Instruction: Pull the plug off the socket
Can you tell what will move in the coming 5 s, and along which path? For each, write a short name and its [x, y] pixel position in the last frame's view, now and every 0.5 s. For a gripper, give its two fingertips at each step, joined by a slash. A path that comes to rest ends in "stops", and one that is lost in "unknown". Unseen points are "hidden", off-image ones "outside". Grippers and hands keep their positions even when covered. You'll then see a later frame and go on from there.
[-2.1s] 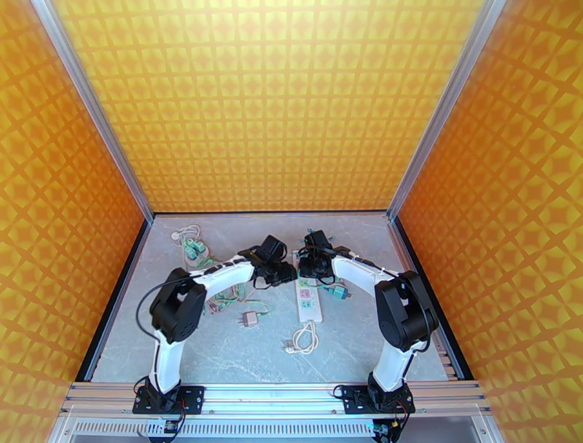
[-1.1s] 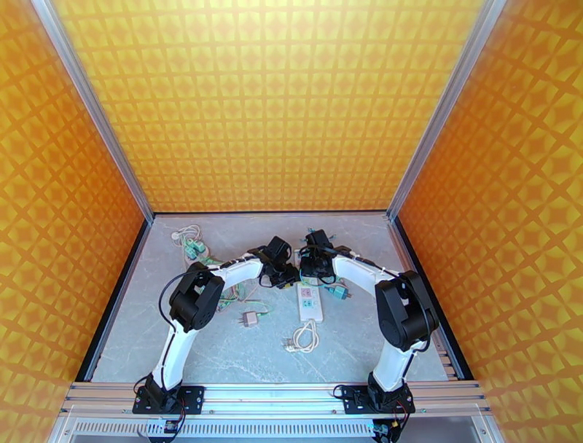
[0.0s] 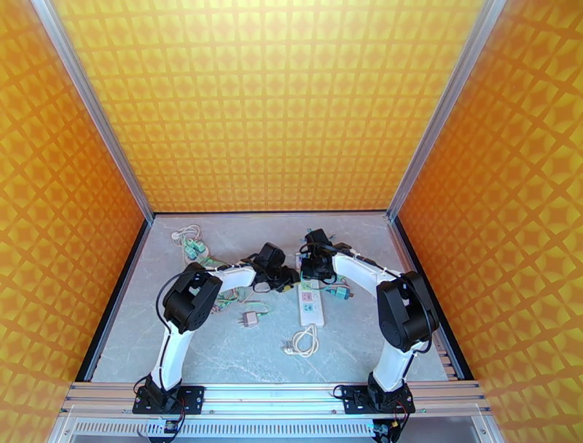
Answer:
teal charger with black cable: hidden hidden hidden [312, 273] [314, 273] [319, 275] [323, 276] [327, 263] [331, 241] hidden [376, 250]
right gripper: [302, 276]/[311, 276] [302, 276]/[310, 276] [302, 276]/[310, 276] [306, 274]/[314, 274] [310, 274]/[319, 275] [315, 274]/[323, 276] [319, 275]/[328, 278] [323, 261]/[331, 265] [326, 238]/[334, 242] [368, 217]/[375, 223] [372, 248]/[380, 253]

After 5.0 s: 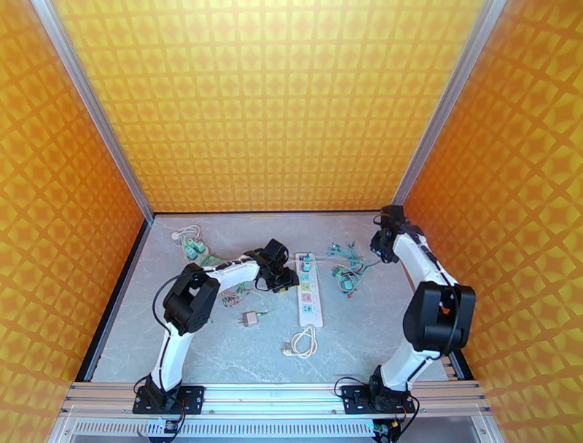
teal charger with black cable: [376, 250] [376, 265] [375, 280] hidden hidden hidden hidden hidden hidden hidden hidden
left gripper: [297, 285]/[299, 279] [298, 279]/[299, 272] [299, 272]/[300, 265] [291, 266]/[292, 259] [283, 261]/[284, 254] [284, 261]/[285, 254] [286, 261]/[288, 255] [293, 267]/[295, 261] stops
right gripper: [372, 248]/[380, 253] [366, 249]/[374, 253] [360, 250]/[367, 253] [328, 253]/[337, 256] [297, 258]/[309, 259] [298, 261]/[311, 261] stops

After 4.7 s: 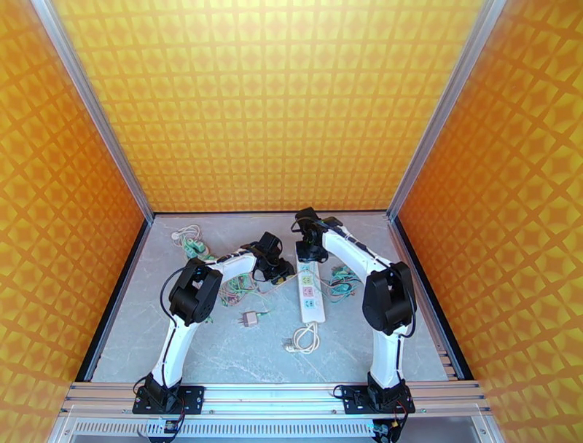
white power strip: [310, 285] [308, 290] [306, 295] [305, 296] stops
left gripper: [293, 274]/[293, 268] [292, 267]/[293, 261] [291, 262]/[293, 256] [291, 266]/[293, 259] [291, 268]/[292, 262] [291, 268]/[292, 262] [293, 269]/[295, 263] [295, 270]/[297, 263] [294, 270]/[295, 264] [290, 264]/[292, 258] [286, 256]/[287, 248]
right gripper: [301, 259]/[311, 259] [300, 264]/[310, 264] [299, 268]/[309, 268] [298, 269]/[308, 269] [297, 269]/[307, 269] [295, 267]/[306, 267] [296, 262]/[306, 262] [315, 257]/[325, 259] [345, 285]/[353, 289] [363, 311]/[372, 318] [371, 314]/[381, 322]

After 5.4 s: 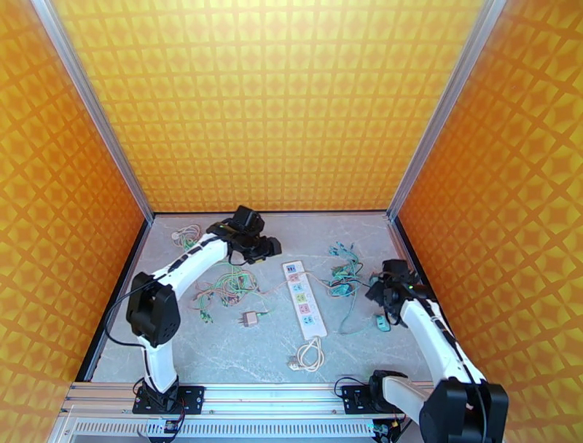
white power strip: [303, 299] [303, 299] [303, 299] [303, 299] [303, 299] [303, 299] [303, 299] [309, 299] [332, 298] stops
teal charger with bundled cable: [343, 288] [343, 288] [343, 288] [343, 288] [343, 288] hidden hidden hidden [351, 289] [354, 291] hidden
round socket with green plugs: [196, 253] hidden hidden [196, 253] [196, 253] [199, 258] [204, 266] [214, 277] [232, 287] stops
pink charger: [250, 319] [250, 319] [250, 319] [250, 319] [250, 319] [250, 319] [250, 319] [253, 317] [264, 313] [280, 306] [280, 306]
left gripper: [279, 254]/[280, 247] [259, 253]/[260, 245] [227, 265]/[227, 258] [200, 248]/[199, 241] [184, 227]/[184, 220] [185, 236]/[186, 230] [190, 253]/[192, 246] [201, 266]/[203, 260] [217, 276]/[220, 269] [220, 268]/[222, 261] [212, 271]/[214, 264]
right gripper: [367, 295]/[375, 300] [349, 282]/[355, 285] [309, 268]/[316, 272] [284, 266]/[291, 269] [271, 264]/[278, 267] [247, 283]/[255, 285] [229, 303]/[237, 305] [254, 302]/[261, 304] [284, 283]/[291, 285] [278, 286]/[286, 288] [254, 292]/[262, 294]

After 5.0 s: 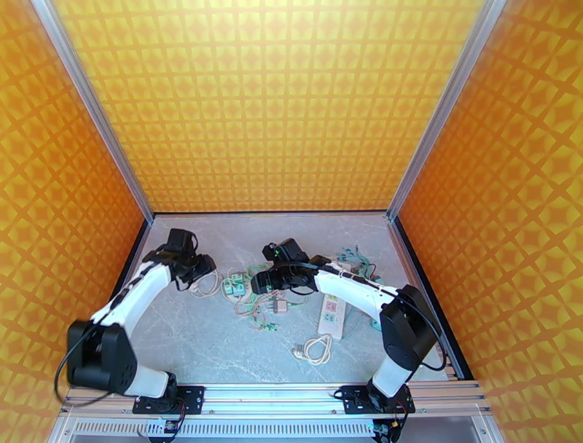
left gripper: [212, 271]/[214, 264] [220, 290]/[222, 283] [224, 284]/[225, 278] [230, 288]/[231, 281] [230, 304]/[231, 297] [238, 307]/[242, 302] [239, 304]/[243, 299] [232, 302]/[237, 297] [226, 299]/[231, 293] [226, 294]/[231, 289] [239, 293]/[248, 286]
right gripper: [254, 292]/[262, 294] [251, 288]/[260, 290] [251, 288]/[260, 290] [248, 283]/[256, 285] [243, 276]/[251, 277] [243, 274]/[251, 276] [240, 268]/[248, 270] [243, 283]/[251, 286] [246, 294]/[254, 295] [251, 291]/[259, 293] [268, 281]/[276, 283]

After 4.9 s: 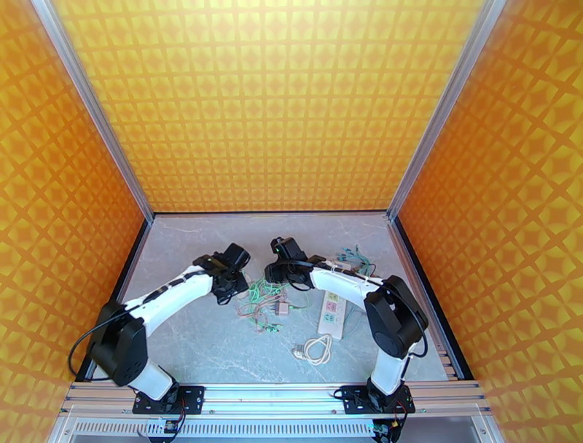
right gripper: [267, 281]/[275, 283] [271, 284]/[279, 286] [270, 283]/[278, 285] [270, 283]/[278, 285] [271, 283]/[279, 285] [269, 283]/[277, 285] [261, 281]/[269, 283] [253, 281]/[261, 283] [252, 276]/[259, 279] stops

